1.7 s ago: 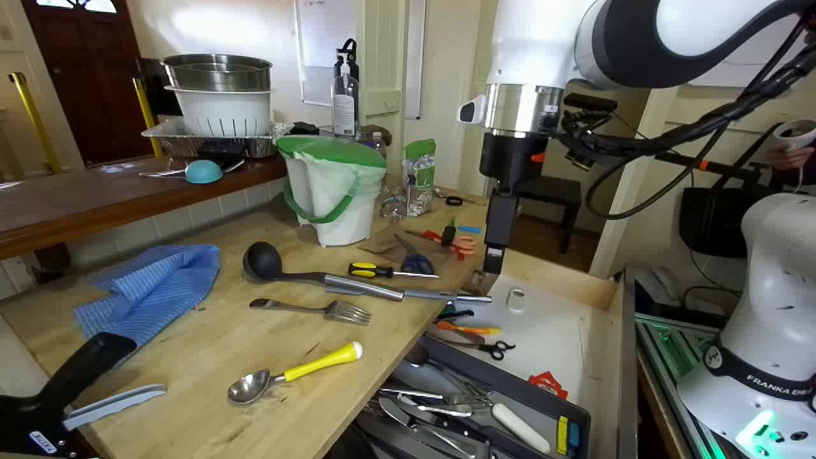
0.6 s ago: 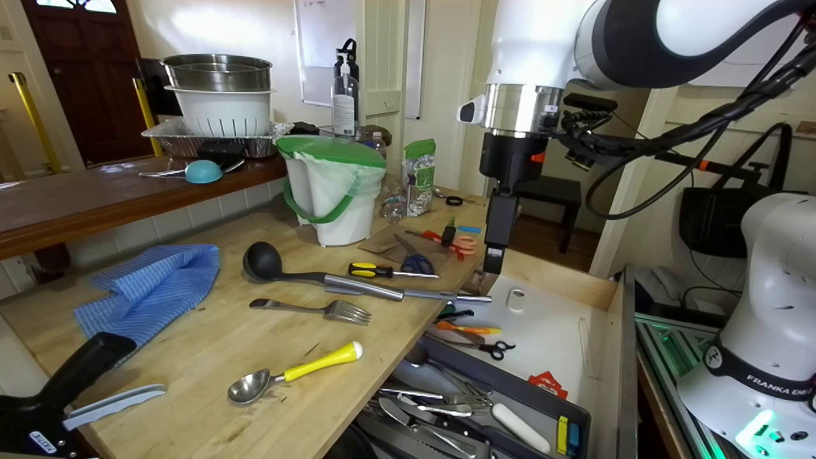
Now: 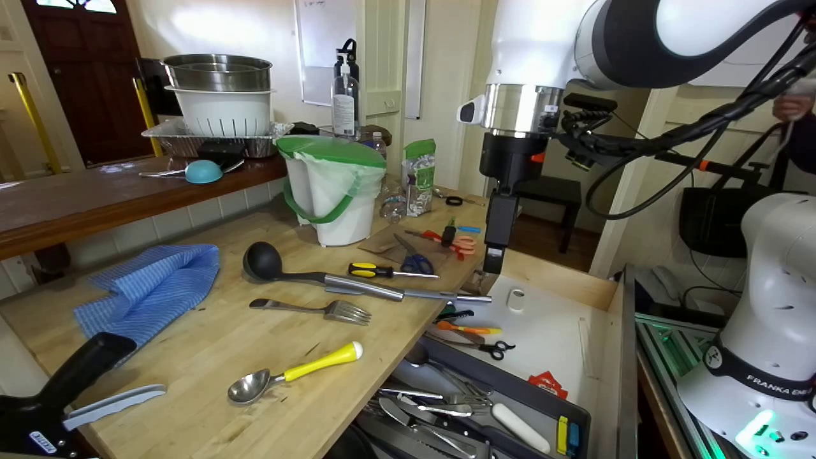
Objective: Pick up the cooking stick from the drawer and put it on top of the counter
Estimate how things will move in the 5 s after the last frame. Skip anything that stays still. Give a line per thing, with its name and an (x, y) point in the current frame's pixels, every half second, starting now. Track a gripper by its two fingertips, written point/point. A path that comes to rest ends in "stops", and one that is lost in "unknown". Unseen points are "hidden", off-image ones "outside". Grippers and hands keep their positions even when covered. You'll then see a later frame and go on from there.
gripper: (496, 245)/(491, 270) (495, 255)/(491, 281) (484, 329)/(469, 369) (488, 360)/(465, 405) (500, 399)/(482, 449) (507, 431)/outside (489, 440)/outside (457, 447)/outside (461, 456)/outside outside outside

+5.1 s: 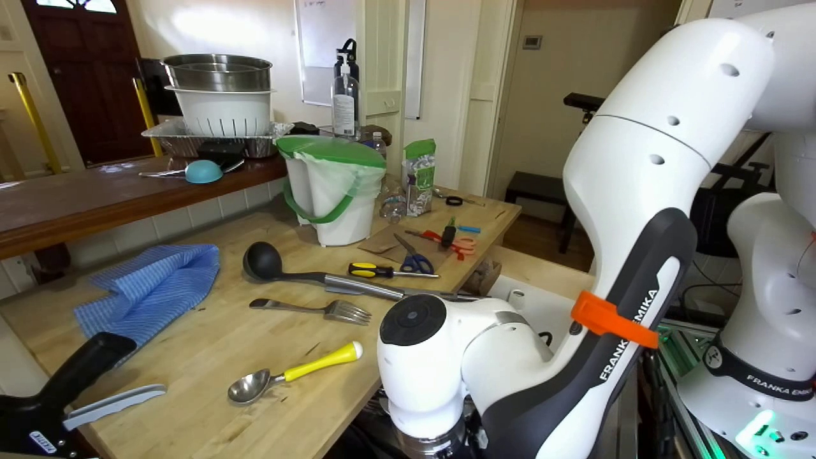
black cooking spoon with steel handle: hidden hidden hidden hidden hidden hidden hidden hidden hidden (378, 249) (307, 254)
gripper: outside outside outside outside outside outside outside (518, 415)/(518, 427) (460, 275)/(457, 282) (436, 241)/(434, 249) (352, 239)/(352, 248)

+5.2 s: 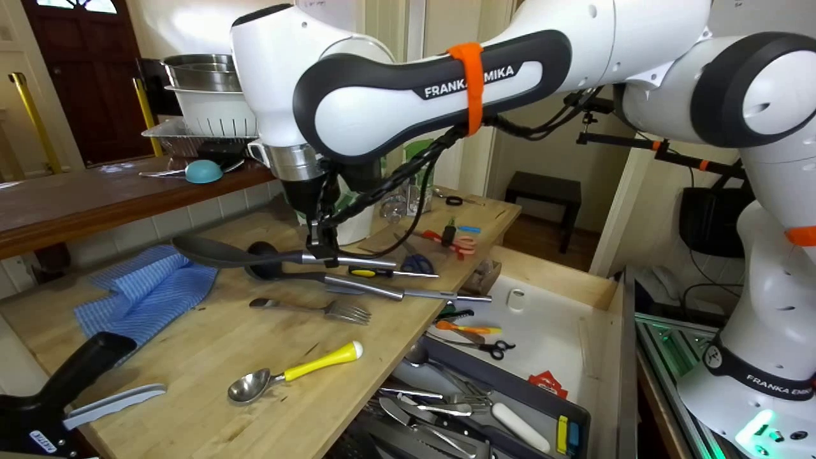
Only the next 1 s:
black cooking spoon with steel handle: (278, 256) (264, 286) (270, 325)
gripper: (335, 253)/(334, 262) (320, 280)/(318, 289) (337, 258)/(329, 284)

